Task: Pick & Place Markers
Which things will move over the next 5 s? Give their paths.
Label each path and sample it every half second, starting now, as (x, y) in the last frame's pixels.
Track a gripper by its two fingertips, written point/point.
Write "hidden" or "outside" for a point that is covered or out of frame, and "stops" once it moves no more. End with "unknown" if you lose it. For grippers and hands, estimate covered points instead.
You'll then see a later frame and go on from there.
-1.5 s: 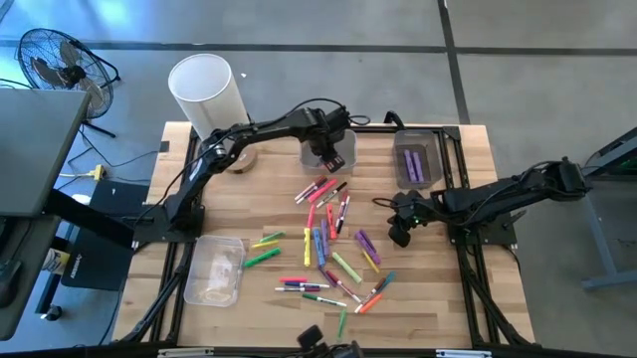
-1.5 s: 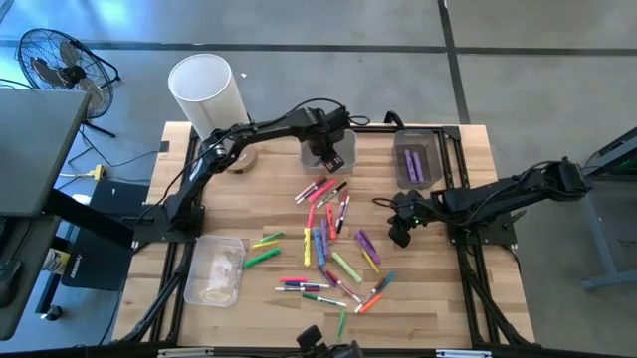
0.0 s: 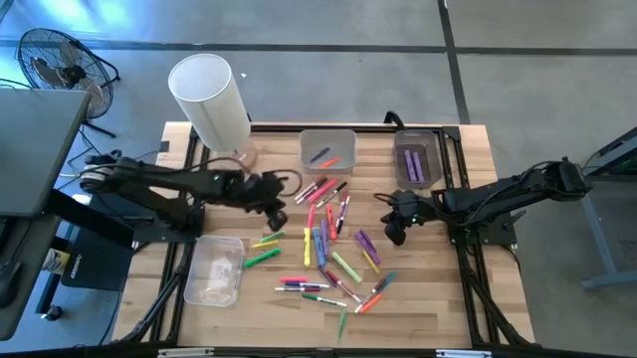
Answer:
robot's left gripper: (283, 205)/(283, 205) (262, 217)/(262, 217) stops
robot's right gripper: (379, 221)/(379, 221) (375, 213)/(375, 213) (373, 212)/(373, 211) (369, 231)/(369, 231) (364, 236)/(368, 232) (363, 236)/(368, 232) (362, 234)/(366, 230) (361, 230)/(366, 226) (357, 230)/(362, 226) (358, 232)/(362, 228) (364, 233)/(368, 229)

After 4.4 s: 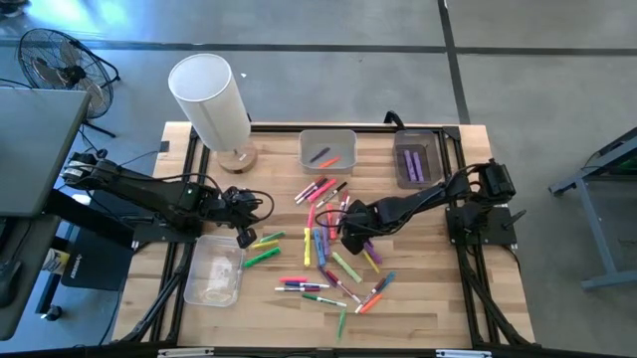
thin purple marker: (366, 238) (370, 236) (372, 234) (364, 219) (356, 205) (349, 193) stops
robot's left gripper: (259, 220)/(259, 220) (260, 220)/(260, 220) (264, 218)/(264, 218) (280, 212)/(280, 214) (309, 200)/(311, 209) (339, 193)/(342, 205) (351, 190)/(354, 202) (350, 190)/(352, 201) (347, 190)/(351, 201) (350, 189)/(353, 201) (358, 192)/(361, 204)
robot's right gripper: (358, 233)/(362, 228) (363, 234)/(367, 230) (368, 229)/(369, 228) (375, 201)/(376, 200) (353, 189)/(354, 187) (347, 196)/(347, 194) stops

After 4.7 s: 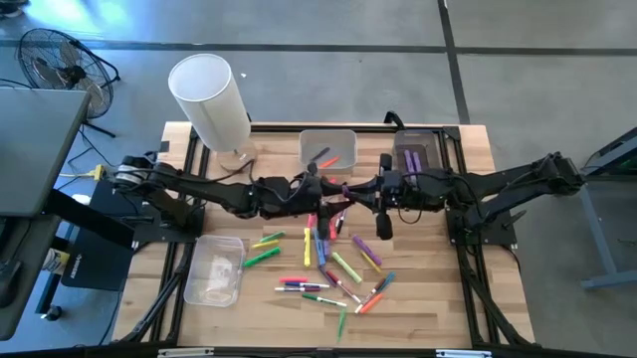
thin purple marker: (349, 194) (349, 193) (350, 190) (345, 179) (326, 150) stops
robot's left gripper: (354, 190)/(356, 201) (358, 191)/(360, 202) (357, 194)/(358, 196) (349, 179)/(350, 180) (327, 152)/(328, 153) (325, 153)/(326, 155) (326, 153)/(328, 158) (317, 154)/(320, 158) (295, 177)/(299, 181) (300, 185)/(304, 189) (302, 183)/(306, 187)
robot's right gripper: (346, 194)/(346, 191) (346, 192)/(346, 190) (346, 193)/(346, 190) (349, 180)/(354, 169) (361, 172)/(370, 165) (364, 163)/(372, 158) (364, 163)/(372, 158) (364, 168)/(372, 162) stops

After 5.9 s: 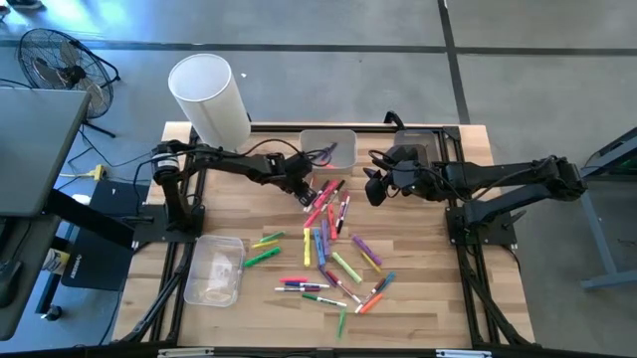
white marker with red cap: (308, 189) hidden hidden (305, 195) (294, 199) hidden hidden (249, 216) (229, 198) hidden hidden
robot's left gripper: (305, 189)/(309, 192) (311, 187)/(315, 191) (309, 188)/(313, 192) (306, 191)/(310, 195) (293, 202)/(294, 203) (276, 195)/(276, 196) (240, 229)/(240, 229) (219, 258)/(219, 258) (231, 239)/(231, 239) (245, 197)/(246, 197) (227, 200)/(227, 200)

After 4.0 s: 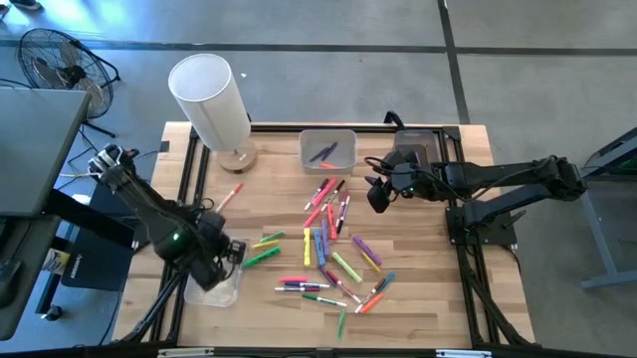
robot's left gripper: (231, 239)/(231, 239) (245, 197)/(246, 197) (227, 200)/(227, 200) (211, 188)/(211, 188) (204, 189)/(204, 189) (202, 186)/(202, 186) (218, 194)/(218, 194) (208, 181)/(208, 181) (199, 191)/(199, 191) (214, 190)/(214, 190) (218, 188)/(219, 188)

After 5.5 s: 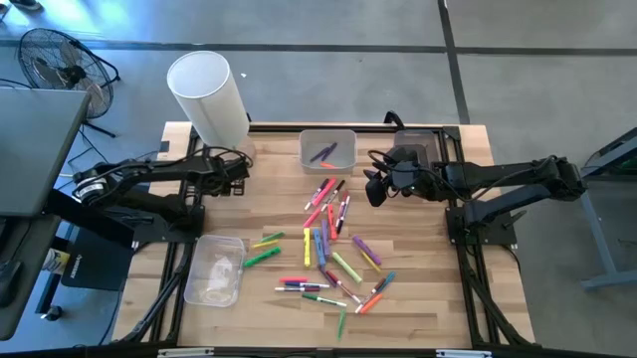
white marker with red cap: hidden hidden hidden hidden (230, 236) (230, 250) (230, 269) (233, 273) stops
robot's left gripper: (214, 188)/(221, 189) (216, 194)/(217, 194) (219, 204)/(220, 204) (225, 207)/(226, 207) (228, 243)/(229, 243) (218, 277)/(219, 277) (221, 280)/(227, 282) (259, 253)/(264, 255) (287, 215)/(291, 219) (274, 188)/(276, 193) (259, 182)/(262, 188)
robot's right gripper: (363, 172)/(371, 166) (363, 173)/(371, 166) (363, 174)/(370, 167) (362, 176)/(369, 169) (362, 176)/(369, 169) (362, 177)/(369, 170) (362, 178)/(369, 171) (361, 180)/(368, 172) (356, 194)/(362, 187) (351, 220)/(354, 218) (364, 237)/(364, 237)

